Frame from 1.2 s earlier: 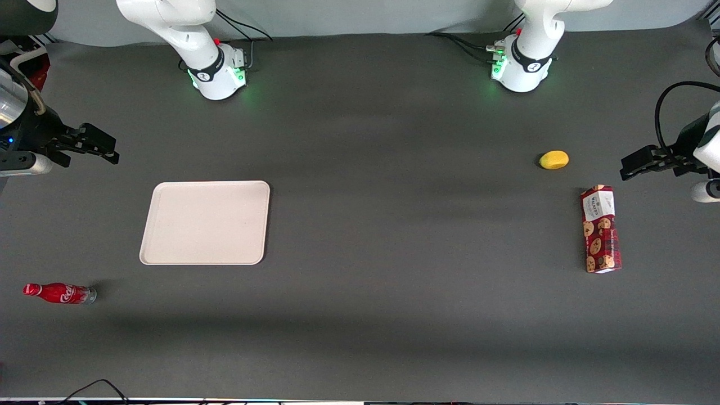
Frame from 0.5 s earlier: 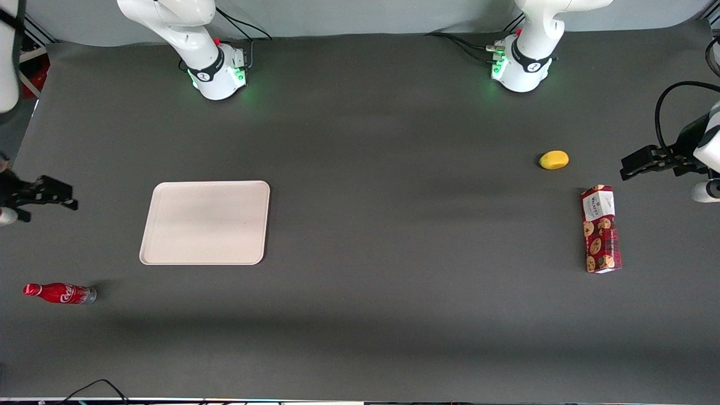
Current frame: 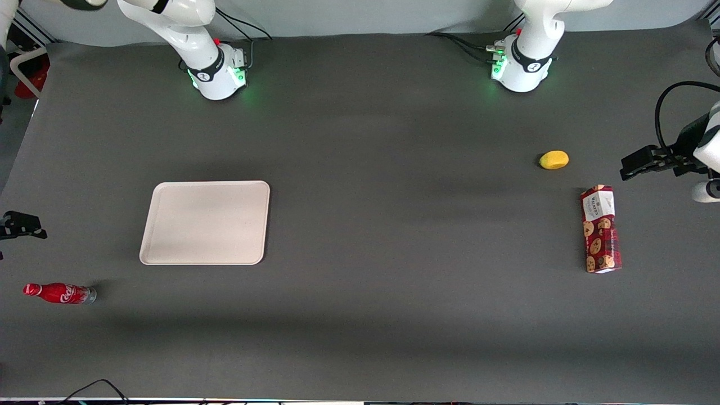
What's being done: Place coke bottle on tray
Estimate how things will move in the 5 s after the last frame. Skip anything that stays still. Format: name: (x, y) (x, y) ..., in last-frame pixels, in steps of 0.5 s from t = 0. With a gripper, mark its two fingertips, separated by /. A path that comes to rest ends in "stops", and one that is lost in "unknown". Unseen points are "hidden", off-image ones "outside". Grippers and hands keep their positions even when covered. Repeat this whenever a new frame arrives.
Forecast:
red coke bottle: (63, 294) (63, 294) (63, 294) (63, 294) (63, 294) (63, 294) (63, 292) (54, 285) (33, 239) (44, 205) (90, 202)
gripper: (4, 254)/(44, 235) (3, 283)/(41, 260) outside/(37, 269) (17, 298)/(52, 277) (16, 300)/(51, 278) (26, 298)/(53, 281) (36, 294)/(48, 287) (25, 287)/(37, 279) outside outside/(7, 188) (57, 195)/(70, 194)

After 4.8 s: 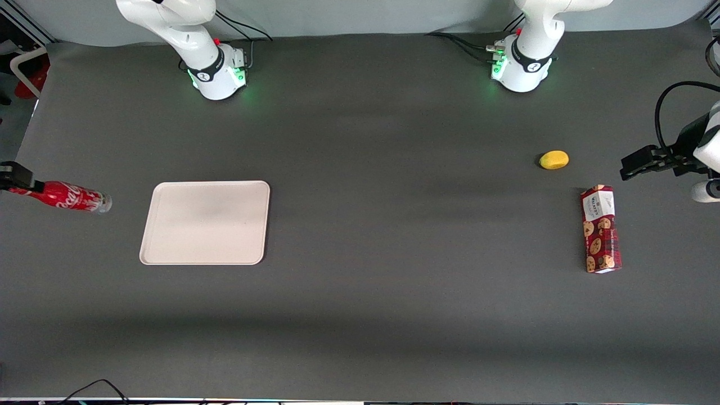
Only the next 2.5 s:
red coke bottle: (66, 197) (115, 208) (134, 217) (148, 224) stops
gripper: (27, 189)/(41, 188) (86, 201)/(98, 200) (113, 210)/(124, 210) (124, 217)/(135, 217) (122, 220)/(141, 221) (91, 222)/(124, 223)

